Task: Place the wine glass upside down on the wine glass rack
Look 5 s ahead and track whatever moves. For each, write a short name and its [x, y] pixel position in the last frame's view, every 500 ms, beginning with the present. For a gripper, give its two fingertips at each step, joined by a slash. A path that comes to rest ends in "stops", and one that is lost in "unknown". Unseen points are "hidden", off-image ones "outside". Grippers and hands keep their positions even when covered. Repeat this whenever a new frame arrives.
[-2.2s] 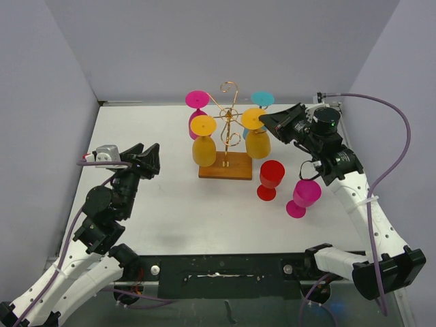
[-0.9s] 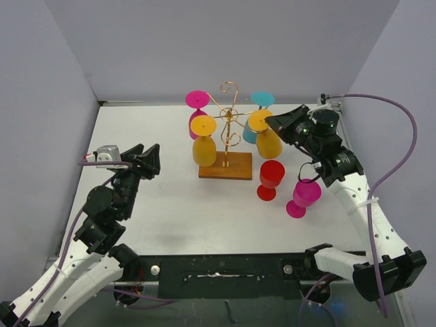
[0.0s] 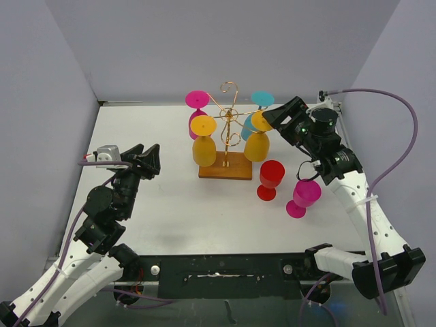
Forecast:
magenta wine glass: [304, 197] [304, 197] [304, 197] [303, 197] [302, 197] [305, 195] [314, 179] [332, 139] [320, 89] [257, 77] [219, 83]
robot's left gripper: [143, 144]/[156, 143] [144, 144]/[157, 143] [145, 144]/[158, 144] [145, 144]/[157, 143] [144, 144]/[157, 144] [144, 144]/[157, 144] [148, 143]/[161, 143] [161, 131]/[175, 133] [180, 119]/[189, 121] [190, 106]/[196, 105] [190, 104]/[192, 99]
robot's right gripper: [265, 114]/[276, 124] [293, 138]/[306, 149] [303, 180]/[311, 188] [297, 180]/[303, 185] [297, 181]/[301, 184] [300, 181]/[300, 181] [312, 167]/[312, 167] [335, 131]/[335, 131] [328, 94]/[328, 94] [270, 81]/[270, 81] [235, 91]/[235, 91]

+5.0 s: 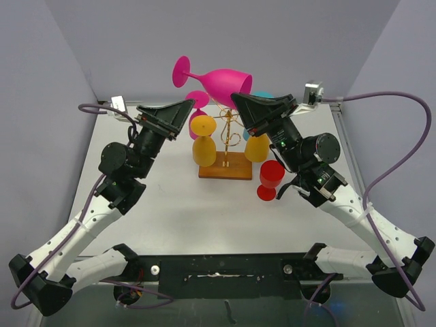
magenta wine glass: [217, 84] [207, 95] [201, 103] [198, 106] [199, 112] [202, 127] [202, 147] [203, 155] [203, 160] [206, 163] [211, 163]
robot's left gripper: [190, 104]/[191, 99] [185, 100]/[184, 93] [182, 95]/[181, 92] [180, 92]/[180, 91] [181, 93]/[181, 92] [193, 106]/[194, 107] [203, 132]/[204, 134] [205, 139]/[206, 141] [207, 147]/[208, 149] [209, 150]/[210, 152] [206, 152]/[211, 161]
robot's right gripper: [234, 92]/[234, 92] [224, 104]/[224, 104] [217, 113]/[217, 113] [215, 122]/[215, 122] [220, 130]/[226, 125] [233, 132]/[244, 125] [215, 135]/[223, 128] [212, 131]/[218, 129] [214, 134]/[217, 136] [213, 140]/[214, 140] [217, 147]/[217, 147]

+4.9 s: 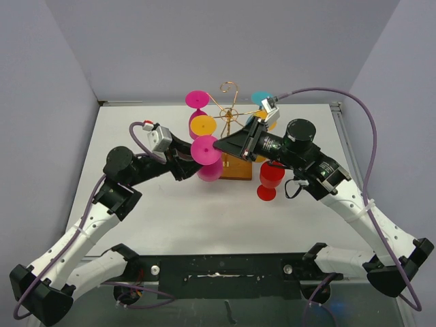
magenta wine glass: [208, 161] [222, 169] [240, 162] [246, 154] [242, 146] [238, 142] [232, 144] [228, 150] [231, 151] [234, 152] [237, 154]
robot's left gripper: [208, 151]/[211, 157] [195, 153]/[203, 165] [171, 147]/[183, 155] [163, 145]/[176, 152] stops
robot's right gripper: [214, 144]/[214, 144] [229, 150]/[229, 150] [248, 142]/[248, 142] [256, 133]/[256, 133] [252, 126]/[252, 126] [245, 124]/[245, 124] [239, 126]/[239, 126] [233, 131]/[233, 131] [238, 132]/[238, 132] [241, 134]/[241, 134] [243, 134]/[243, 134]

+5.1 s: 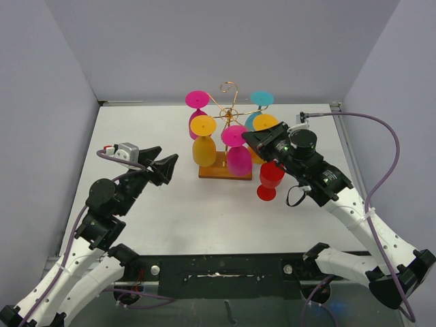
red wine glass: [270, 178] [270, 178] [270, 178] [270, 178] [270, 178] [270, 178] [274, 176] [285, 169] [306, 146] [308, 111] [243, 107]
robot's left gripper: [162, 147]/[175, 153] [162, 147]/[175, 153] [161, 147]/[175, 153] [161, 147]/[175, 153] [161, 147]/[175, 153] [160, 147]/[174, 152] [160, 147]/[174, 152] [160, 147]/[174, 152] [160, 144]/[176, 150] [160, 135]/[172, 136] [160, 126]/[166, 124]
robot's right gripper: [243, 135]/[244, 135] [243, 132]/[246, 139] [253, 135]/[258, 145] [287, 161]/[297, 170] [290, 169]/[295, 172] [284, 171]/[290, 173] [286, 174]/[286, 175] [300, 172]/[300, 172] [325, 147]/[325, 147] [335, 119]/[335, 119] [268, 98]/[268, 98]

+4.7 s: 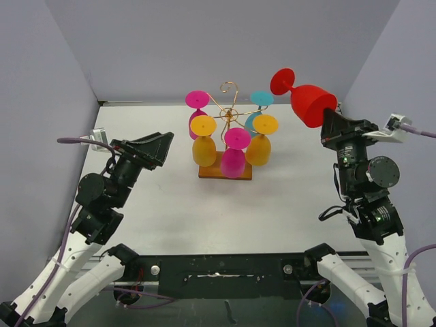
red wine glass: [306, 100] [216, 110] [192, 114] [178, 118] [172, 122] [168, 127] [166, 131] [162, 134] [160, 141] [165, 150] [167, 152]
robot's left gripper: [161, 132]/[170, 132] [159, 124]/[164, 121] [163, 127]/[162, 121] [158, 121]/[155, 116] [153, 118]/[150, 113] [152, 115]/[150, 113] [149, 111]/[148, 111] [146, 113]/[146, 113] [158, 122]/[158, 122] [169, 133]/[169, 133] [174, 138]/[174, 138]
robot's right gripper: [326, 108]/[326, 108] [242, 105]/[242, 105] [214, 107]/[214, 107] [203, 110]/[203, 110] [197, 116]/[197, 116] [193, 125]/[193, 125] [191, 133]/[195, 130] [210, 131]/[222, 125] [205, 125]/[216, 118] [182, 130]/[191, 125] [174, 132]/[179, 131]

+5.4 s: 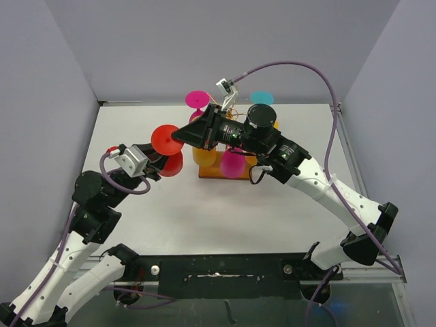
red wine glass: [168, 153] [174, 136] [199, 104] [225, 73] [224, 62] [217, 69] [215, 79] [216, 92] [219, 103] [227, 103] [236, 102]
robot's left gripper: [175, 140]/[175, 140] [159, 134]/[174, 148] [146, 136]/[163, 151] [147, 137]/[164, 150] [151, 142]/[166, 152] [151, 143]/[166, 152] [147, 143]/[163, 151] [144, 142]/[160, 151] stops
robot's right gripper: [173, 134]/[173, 134] [173, 130]/[173, 130] [192, 107]/[192, 107] [233, 68]/[233, 68] [230, 52]/[230, 52] [220, 63]/[220, 63] [213, 73]/[213, 73] [216, 81]/[216, 81] [218, 84]/[218, 84] [228, 81]/[228, 81] [235, 84]/[235, 84]

